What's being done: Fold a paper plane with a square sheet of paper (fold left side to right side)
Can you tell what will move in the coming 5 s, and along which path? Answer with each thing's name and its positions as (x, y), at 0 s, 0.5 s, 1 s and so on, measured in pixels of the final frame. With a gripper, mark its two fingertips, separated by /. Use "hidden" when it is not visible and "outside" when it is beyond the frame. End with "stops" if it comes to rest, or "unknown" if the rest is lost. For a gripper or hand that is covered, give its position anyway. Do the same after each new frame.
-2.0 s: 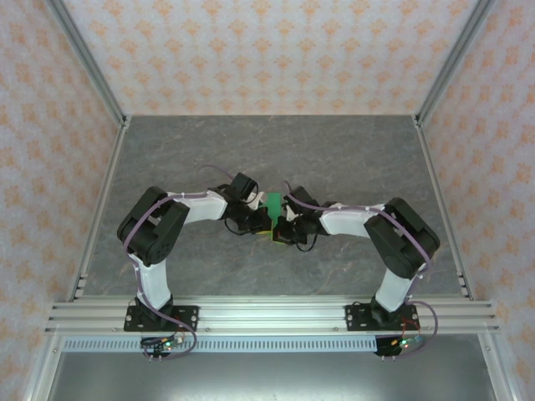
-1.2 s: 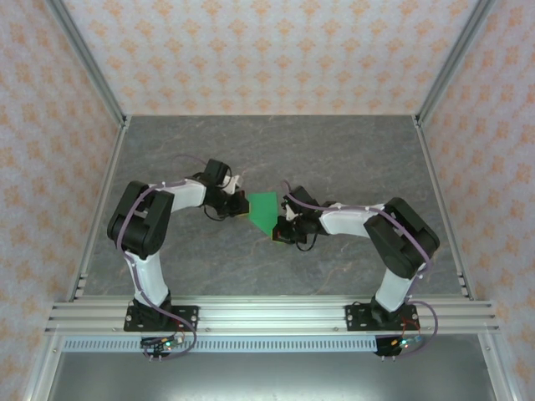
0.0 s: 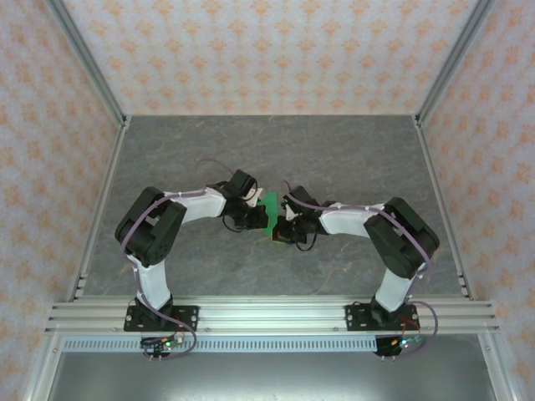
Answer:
robot's left gripper: (265, 227)/(266, 227) (265, 227)/(266, 227) (266, 226)/(267, 226) (266, 226)/(267, 226) (269, 225)/(270, 225) (273, 235)/(274, 235) (271, 235)/(272, 235) (256, 226)/(256, 226) (241, 217)/(242, 217) (227, 217)/(238, 213) (244, 226)/(255, 220)
robot's right gripper: (275, 240)/(275, 240) (283, 244)/(283, 244) (285, 239)/(285, 239) (280, 239)/(280, 239) (281, 240)/(281, 240) (281, 240)/(281, 240) (281, 240)/(281, 240) (281, 239)/(281, 239) (280, 239)/(280, 239) (279, 222)/(290, 222) (276, 216)/(290, 215)

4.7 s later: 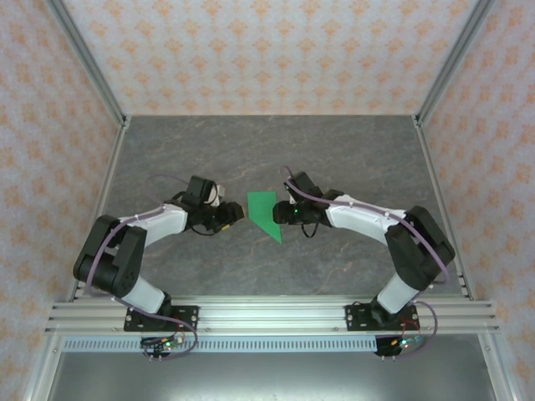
robot's left gripper: (233, 223)/(243, 217) (248, 224)/(258, 218) (253, 217)/(260, 213) (257, 214)/(263, 210) (259, 206)/(266, 202) (259, 206)/(266, 201) (258, 208)/(265, 203) (245, 202)/(256, 195) (235, 205)/(243, 199) (251, 217)/(258, 213) (257, 214)/(264, 209)
robot's right gripper: (278, 216)/(292, 216) (276, 217)/(289, 216) (281, 217)/(296, 216) (268, 232)/(285, 226) (266, 232)/(282, 223) (266, 231)/(276, 224) (270, 228)/(273, 226) stops

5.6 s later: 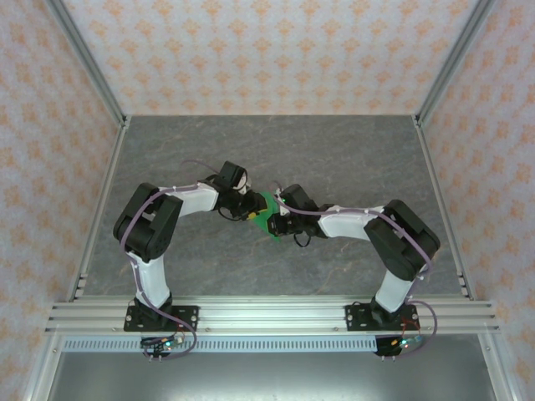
robot's left gripper: (259, 214)/(266, 210) (259, 213)/(267, 209) (259, 213)/(267, 209) (259, 213)/(267, 209) (259, 213)/(267, 209) (259, 213)/(267, 209) (259, 213)/(267, 209) (259, 213)/(267, 209) (263, 204)/(267, 202) (269, 207)/(272, 206) (267, 209)/(270, 208)
robot's right gripper: (269, 226)/(272, 226) (268, 229)/(273, 228) (271, 219)/(277, 219) (275, 204)/(280, 207) (271, 205)/(275, 208) (274, 208)/(275, 208) stops

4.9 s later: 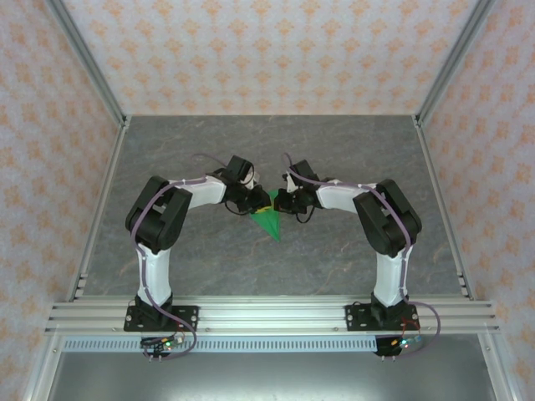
robot's right gripper: (276, 209)/(277, 209) (274, 208)/(278, 209) (273, 210)/(279, 210) (266, 229)/(271, 230) (268, 231)/(273, 232) (269, 233)/(274, 234) (271, 235)/(275, 236) (272, 237)/(276, 237) (276, 242)/(280, 242) (281, 243)/(284, 243) (272, 233)/(272, 233)

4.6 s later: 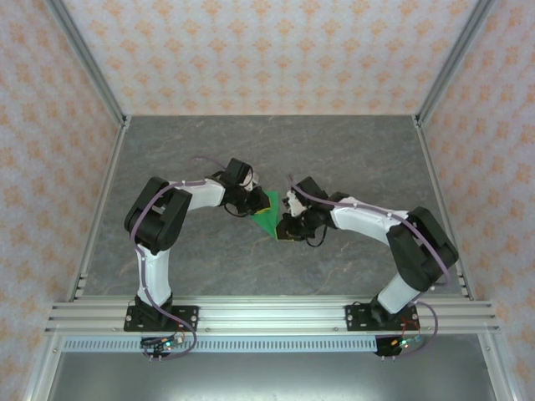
robot's left gripper: (266, 210)/(269, 208) (266, 210)/(269, 208) (266, 209)/(270, 207) (265, 200)/(267, 199) (272, 215)/(273, 215) (274, 219)/(275, 219) (273, 223)/(274, 223) (272, 221)/(273, 220) (261, 202)/(261, 202) (247, 187)/(248, 187) (256, 184)/(257, 184)

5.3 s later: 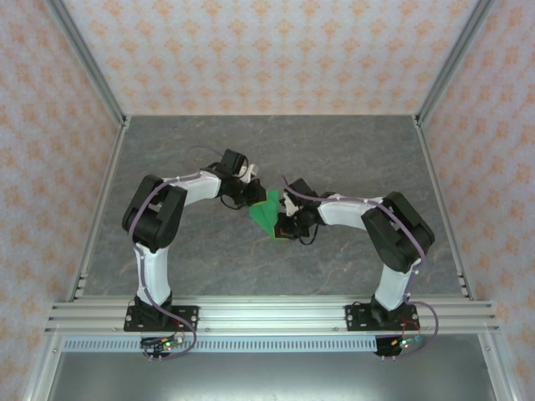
green folded paper: (266, 211) (266, 211) (266, 211) (266, 210) (267, 210) (267, 210) (267, 210) (267, 210) (267, 210) (268, 206) (270, 200)
robot's left gripper: (266, 201)/(267, 200) (263, 202)/(265, 202) (263, 203)/(265, 202) (263, 203)/(265, 202) (263, 203)/(265, 202) (264, 203)/(265, 203) (262, 190)/(269, 187) (257, 202)/(266, 198) (259, 205)/(267, 201) (265, 201)/(270, 197) (271, 183)/(272, 183)
robot's right gripper: (278, 238)/(278, 238) (283, 240)/(283, 240) (265, 215)/(266, 215) (268, 225)/(268, 225) (276, 233)/(276, 233) (282, 240)/(283, 240) (290, 231)/(293, 231) (292, 204)/(311, 208) (294, 199)/(315, 203) (294, 199)/(317, 203) (309, 189)/(328, 199)

